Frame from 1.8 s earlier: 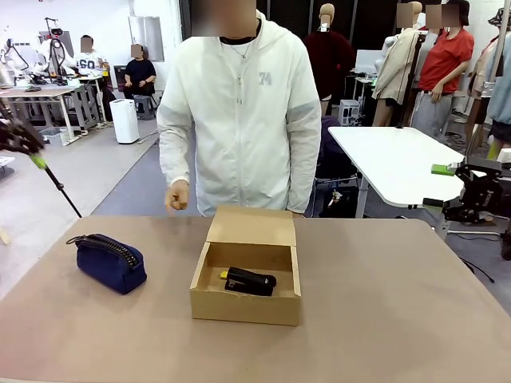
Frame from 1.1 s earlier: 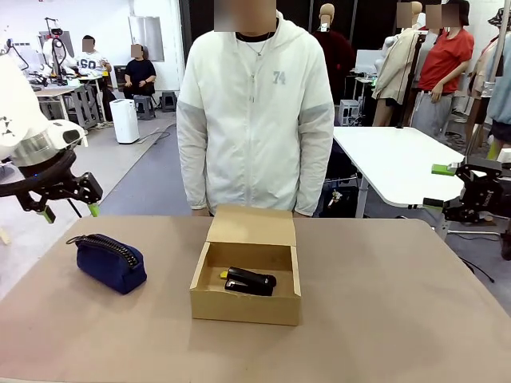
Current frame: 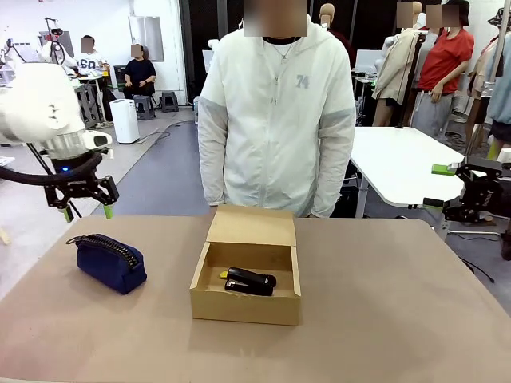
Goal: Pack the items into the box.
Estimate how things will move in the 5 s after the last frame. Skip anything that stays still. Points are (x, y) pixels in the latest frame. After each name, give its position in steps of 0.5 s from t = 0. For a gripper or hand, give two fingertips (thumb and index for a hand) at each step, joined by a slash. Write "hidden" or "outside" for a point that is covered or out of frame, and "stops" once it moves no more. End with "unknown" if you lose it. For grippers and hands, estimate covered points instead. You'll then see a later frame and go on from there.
navy blue zippered pencil case: (111, 264) (111, 264) (111, 264) (111, 264) (111, 264) (111, 264) (111, 264) (111, 263) (112, 263) (108, 253) (97, 230)
hand on the left: (220, 219)/(216, 227) (217, 220)/(212, 229) (214, 222)/(209, 231) stops
hand on the right: (308, 227)/(313, 235) (303, 226)/(308, 235) (299, 226)/(303, 234) stops
robot's left gripper: (109, 218)/(72, 220) (107, 225)/(79, 217) (94, 231)/(93, 211) (84, 248)/(109, 228) (86, 246)/(110, 226) (91, 259)/(115, 240) (101, 265)/(124, 248) (103, 264)/(119, 255) (111, 260)/(114, 258) (103, 255)/(105, 254) (90, 222)/(90, 221)

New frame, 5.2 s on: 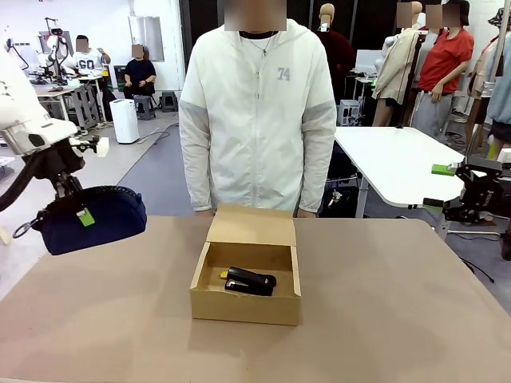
navy blue zippered pencil case: (93, 220) (100, 224) (170, 216) (225, 225) (246, 241) (250, 253) (251, 257) (254, 266) (256, 274) (252, 277) (249, 278)
robot's left gripper: (90, 223)/(90, 222) (98, 228)/(98, 227) (186, 217)/(186, 216) (222, 228)/(222, 228) (245, 244)/(245, 243) (247, 254)/(247, 253) (251, 259)/(251, 258) (254, 274)/(254, 273) (252, 278)/(252, 271) (240, 281)/(240, 264) (223, 263)/(228, 240)

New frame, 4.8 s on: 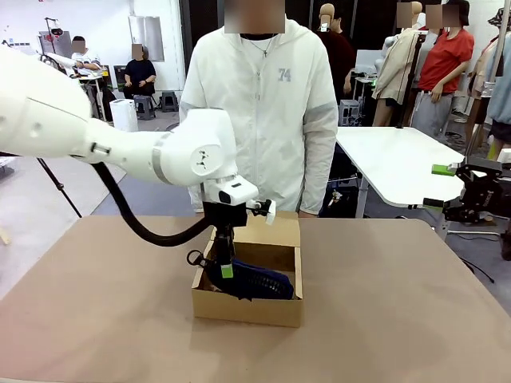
hand on the left: (213, 224)/(208, 233) (214, 224)/(209, 233) (216, 224)/(210, 233) (218, 223)/(212, 232) (220, 149)/(221, 150) (222, 74)/(229, 67) (226, 80)/(230, 74) (231, 138)/(227, 141) (236, 196)/(224, 207) (233, 208)/(222, 219) (224, 189)/(221, 195)
hand on the right: (298, 224)/(303, 233) (298, 225)/(303, 234) (298, 225)/(303, 234) (298, 225)/(303, 234) (303, 147)/(305, 147) (308, 69)/(307, 61) (300, 73)/(301, 67) (281, 132)/(288, 136) (263, 191)/(275, 204) (263, 201)/(272, 216) (275, 179)/(275, 190)
robot's left gripper: (228, 275)/(233, 254) (200, 249)/(207, 222) (103, 213)/(120, 203) (75, 213)/(92, 226) (71, 206)/(89, 214) (71, 207)/(90, 215) (71, 207)/(90, 215) (71, 207)/(90, 215) (75, 206)/(92, 215) (140, 194)/(140, 213) (147, 194)/(146, 213)
robot's right gripper: (422, 202)/(431, 170) (423, 202)/(431, 170) (423, 202)/(432, 170) (423, 201)/(432, 170) (423, 201)/(432, 170) (423, 201)/(432, 170) (423, 201)/(432, 170) (423, 201)/(432, 170) (420, 203)/(428, 172) (365, 231)/(354, 209) (353, 237)/(340, 217)

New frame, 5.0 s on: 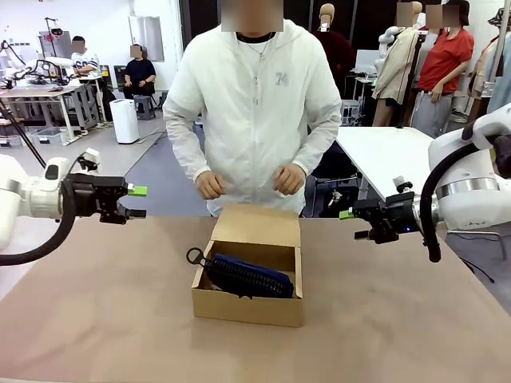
cardboard box with hinged lid: (250, 269) (250, 269) (250, 269) (250, 269) (250, 269) (250, 269) (250, 268) (250, 263) (250, 257) (250, 254) (251, 250)
hand on the left: (224, 189)/(221, 195) (208, 223)/(203, 231) (214, 223)/(208, 231) (209, 223)/(204, 231) stops
hand on the right: (275, 179)/(275, 190) (307, 221)/(312, 230) (299, 221)/(304, 230) (307, 220)/(312, 229) stops
robot's left gripper: (147, 194)/(146, 213) (165, 195)/(164, 219) (192, 193)/(192, 219) (215, 208)/(212, 234) (232, 210)/(230, 236) (232, 216)/(231, 239) (233, 224)/(233, 236) (234, 226)/(234, 236) (229, 209)/(229, 219) (228, 214)/(229, 222) (228, 218)/(230, 225)
robot's right gripper: (353, 237)/(340, 217) (337, 230)/(326, 210) (311, 234)/(303, 211) (294, 239)/(289, 213) (292, 245)/(288, 217) (293, 242)/(290, 220) (289, 235)/(288, 226) (289, 235)/(288, 226) (290, 226)/(289, 219) (290, 223)/(291, 219) (293, 226)/(295, 223)

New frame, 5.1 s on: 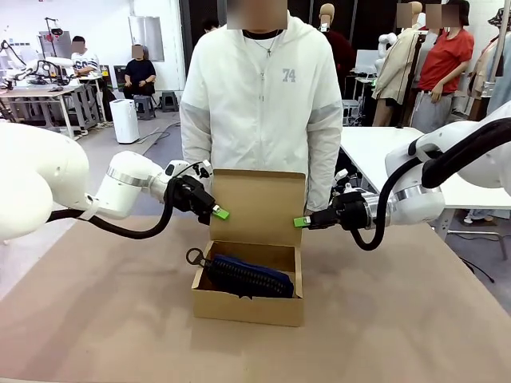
navy blue zippered pencil case: (249, 278) (250, 282) (250, 286) (251, 289) (251, 291) stops
cardboard box with hinged lid: (251, 250) (251, 253) (251, 257) (251, 261) (252, 266) (253, 270) (254, 276) (254, 285) (255, 294) stops
robot's left gripper: (229, 218)/(230, 225) (235, 224)/(237, 228) (237, 238)/(238, 237) (227, 246)/(231, 241) (229, 248)/(233, 240) (226, 258)/(231, 246) (229, 214)/(233, 202) (221, 245)/(227, 225) (203, 255)/(209, 227) (173, 289)/(179, 259) (178, 244)/(184, 222)
robot's right gripper: (293, 226)/(294, 223) (289, 228)/(291, 227) (288, 234)/(290, 235) (286, 233)/(288, 238) (282, 235)/(284, 242) (281, 234)/(284, 241) (281, 237)/(283, 244) (285, 228)/(292, 245) (305, 223)/(315, 244) (337, 214)/(348, 234) (296, 213)/(302, 228)

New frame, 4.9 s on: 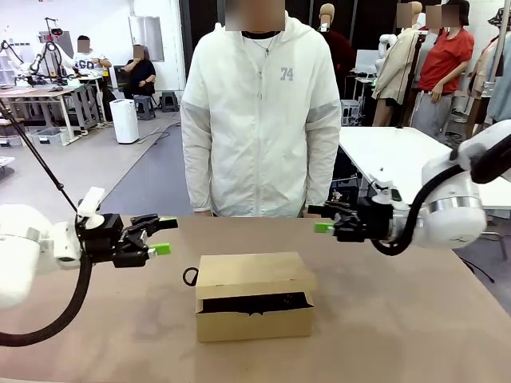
robot's left gripper: (173, 248)/(179, 223) (211, 234)/(216, 226) (227, 256)/(227, 241) (227, 268)/(228, 247) (225, 269)/(228, 247) (219, 276)/(226, 252) (217, 264)/(224, 240) (191, 258)/(208, 241) (121, 207)/(144, 218) (119, 213)/(135, 235) (120, 212)/(137, 231)
robot's right gripper: (305, 211)/(312, 226) (277, 229)/(280, 243) (277, 251)/(282, 268) (277, 251)/(284, 268) (279, 257)/(290, 275) (278, 262)/(289, 282) (283, 254)/(296, 271) (308, 227)/(331, 223) (372, 227)/(388, 201) (392, 235)/(406, 208) (388, 236)/(402, 209)

